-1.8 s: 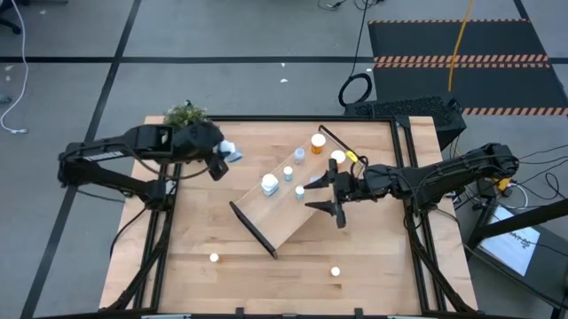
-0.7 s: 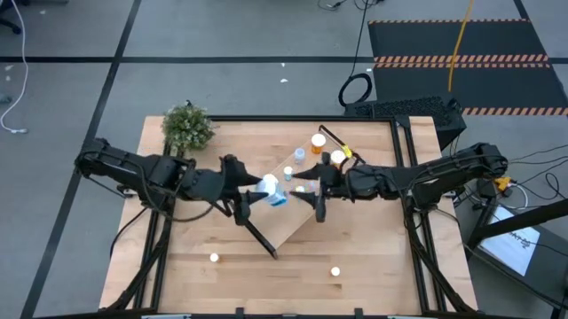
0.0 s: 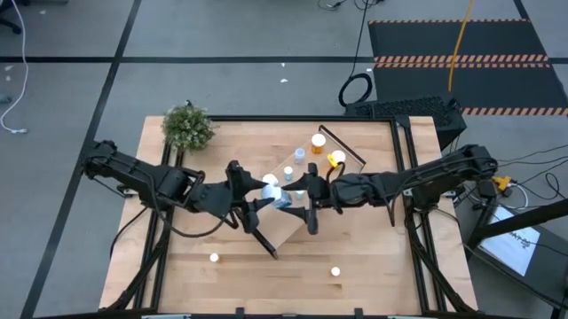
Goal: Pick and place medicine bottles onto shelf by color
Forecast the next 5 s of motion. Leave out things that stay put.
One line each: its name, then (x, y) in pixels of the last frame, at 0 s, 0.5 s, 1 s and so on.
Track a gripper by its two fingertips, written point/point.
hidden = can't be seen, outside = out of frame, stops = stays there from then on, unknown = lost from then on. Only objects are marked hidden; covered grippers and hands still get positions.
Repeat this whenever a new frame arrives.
white bottle with blue label: (278, 197) (280, 201) (280, 207) (280, 210) (280, 212) (280, 214) (280, 214) (280, 214) (288, 206) (292, 200) (287, 200)
robot's left gripper: (270, 185)/(275, 198) (278, 190)/(282, 205) (273, 196)/(276, 224) (278, 205)/(282, 225) (283, 208)/(287, 225) (282, 204)/(288, 225) (283, 207)/(287, 221) (282, 205)/(287, 220) (289, 197)/(295, 210) (293, 191)/(299, 202) (286, 190)/(293, 202)
robot's right gripper: (279, 208)/(281, 189) (280, 205)/(281, 195) (282, 213)/(281, 201) (282, 220)/(279, 207) (283, 220)/(280, 208) (282, 220)/(280, 207) (282, 220)/(280, 208) (291, 216)/(289, 199) (312, 211)/(313, 192) (320, 201)/(324, 182) (321, 200)/(325, 181)

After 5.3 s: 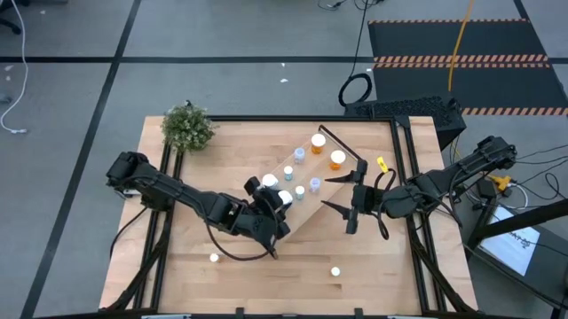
robot's left gripper: (284, 191)/(291, 202) (286, 194)/(293, 205) (286, 198)/(292, 209) (283, 195)/(293, 211) (276, 194)/(286, 214) (247, 191)/(255, 212) (235, 205)/(240, 221) (243, 236)/(247, 251) (256, 253)/(259, 270) stops
robot's right gripper: (321, 200)/(325, 181) (321, 200)/(325, 181) (321, 200)/(325, 181) (321, 200)/(325, 181) (308, 199)/(311, 181) (310, 218)/(312, 200) (329, 264)/(328, 245) (335, 288)/(335, 270) (333, 287)/(334, 270) (333, 282)/(334, 265) (332, 282)/(334, 266)

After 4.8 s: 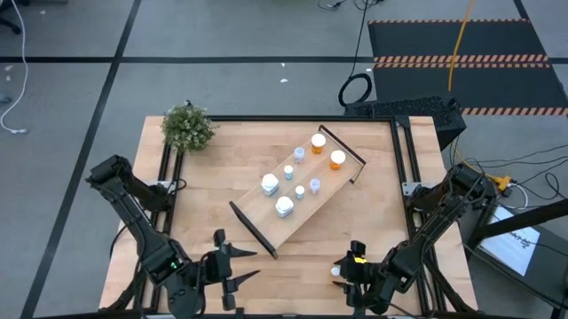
small orange pill bottle: (335, 271) (335, 271) (334, 272) (332, 273) (321, 271) (311, 259) (306, 243) (304, 239) (302, 235) stops
robot's left gripper: (258, 254)/(261, 270) (258, 254)/(261, 271) (258, 254)/(261, 271) (257, 258)/(260, 275) (262, 250)/(266, 266) (268, 243)/(272, 261) (284, 233)/(287, 254) (297, 222)/(300, 239) (299, 224)/(302, 241) (305, 225)/(307, 238) (305, 225)/(307, 238)
robot's right gripper: (333, 282)/(335, 265) (332, 280)/(334, 264) (333, 276)/(334, 268) (330, 277)/(331, 269) (320, 278)/(319, 269) (313, 265)/(312, 256) (308, 248)/(307, 239) (301, 237)/(300, 228) stops

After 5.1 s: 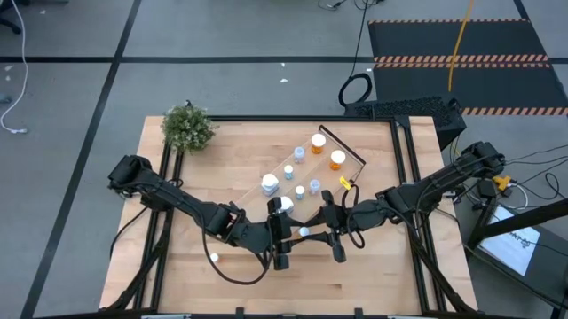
small orange pill bottle: (302, 234) (302, 234) (302, 233) (303, 233) (298, 233) (283, 228) (261, 211) (253, 200) (252, 197) stops
robot's left gripper: (305, 225)/(307, 238) (305, 225)/(307, 238) (305, 226)/(307, 237) (306, 227)/(307, 236) (304, 230)/(305, 239) (286, 228)/(287, 238) (264, 204)/(267, 212) (252, 195)/(256, 202) (255, 190)/(258, 197) stops
robot's right gripper: (302, 237)/(301, 228) (302, 237)/(301, 228) (302, 237)/(301, 228) (302, 236)/(301, 227) (304, 243)/(301, 227) (317, 247)/(313, 228) stops

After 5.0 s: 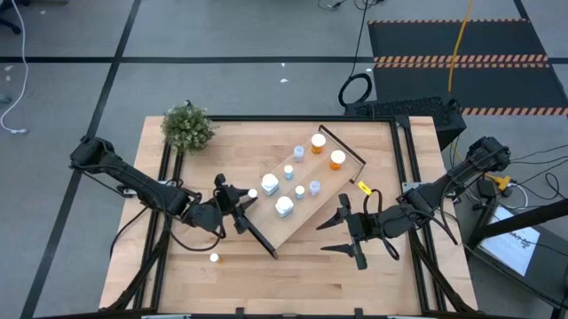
small orange pill bottle: (216, 258) (216, 258) (216, 258) hidden hidden hidden hidden hidden hidden (225, 263) (241, 246)
robot's left gripper: (255, 191)/(258, 198) (254, 190)/(259, 201) (247, 191)/(252, 205) (233, 224)/(234, 241) (220, 260)/(220, 275) (212, 250)/(214, 264) (214, 249)/(215, 263) (215, 249)/(216, 262) (216, 254)/(217, 261) (227, 257)/(227, 266) (245, 250)/(244, 259)

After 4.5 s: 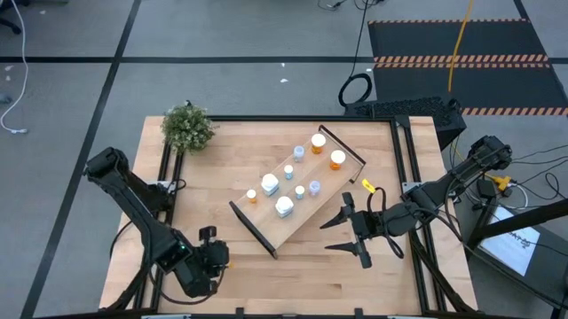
small orange pill bottle: (225, 263) (241, 246) (256, 229) (261, 219) (260, 218) (262, 217) hidden hidden hidden (264, 220) (264, 220)
robot's left gripper: (227, 257)/(227, 266) (245, 250)/(244, 259) (257, 226)/(257, 236) (260, 211)/(260, 220) (260, 210)/(260, 219) (263, 211)/(264, 219) (265, 209)/(265, 218) (265, 213)/(265, 221) (265, 208)/(265, 224) (253, 196)/(255, 214) (233, 199)/(234, 210)
robot's right gripper: (325, 247)/(320, 229) (325, 247)/(320, 229) (325, 247)/(321, 229) (322, 236)/(320, 222) (322, 232)/(321, 226) (322, 231)/(321, 227) (322, 231)/(321, 227) (322, 231)/(322, 227) (323, 231)/(322, 227) (326, 234)/(325, 230) (344, 232)/(343, 228)

